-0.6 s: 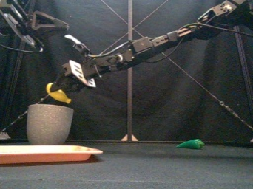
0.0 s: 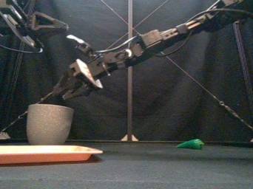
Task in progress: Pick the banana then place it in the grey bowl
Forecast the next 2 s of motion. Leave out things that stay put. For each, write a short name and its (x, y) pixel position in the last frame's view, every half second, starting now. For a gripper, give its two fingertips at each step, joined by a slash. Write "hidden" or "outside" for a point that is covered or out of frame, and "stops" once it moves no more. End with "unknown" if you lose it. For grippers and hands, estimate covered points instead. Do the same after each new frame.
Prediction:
robot's left gripper: (70, 29)/(70, 29) (69, 32)/(68, 32) (67, 36)/(67, 36) stops
robot's right gripper: (64, 60)/(74, 68) (111, 36)/(116, 49) (155, 15)/(150, 34) (182, 4)/(174, 24) (185, 5)/(177, 25)

